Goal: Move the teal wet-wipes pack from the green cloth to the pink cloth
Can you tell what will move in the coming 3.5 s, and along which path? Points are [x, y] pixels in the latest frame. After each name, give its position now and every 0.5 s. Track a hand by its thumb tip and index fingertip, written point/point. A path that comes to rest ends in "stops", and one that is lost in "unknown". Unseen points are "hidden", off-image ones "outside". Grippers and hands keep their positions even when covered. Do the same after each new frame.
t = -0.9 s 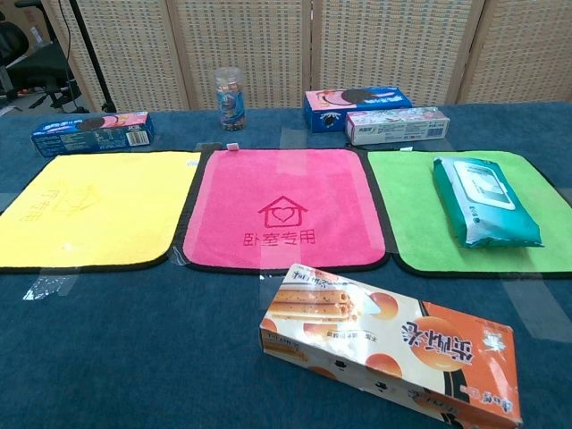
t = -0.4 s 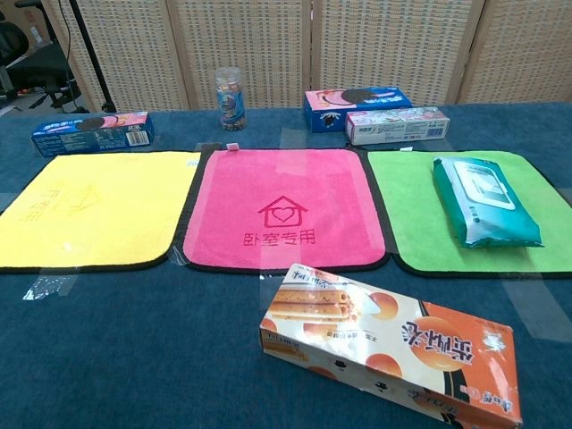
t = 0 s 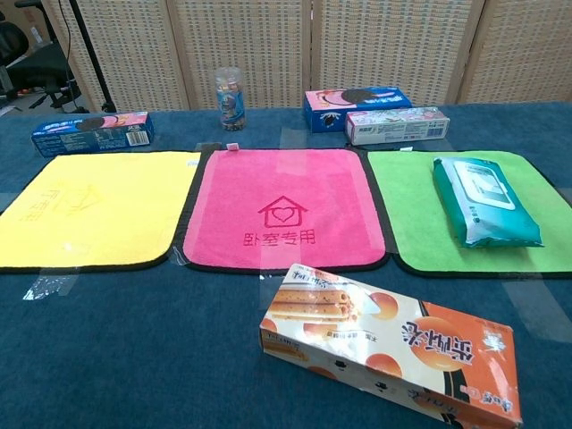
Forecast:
teal wet-wipes pack: [485, 202] [485, 202] [485, 202] [447, 203] [383, 207] [332, 209] [306, 206] [299, 203]
five-fingered robot hand: outside [570, 168]/[543, 152] [570, 194]/[523, 178] [499, 199]/[459, 181] [421, 204]/[393, 184] [360, 207]/[339, 186] [326, 198]/[310, 178] [314, 182]/[299, 157]

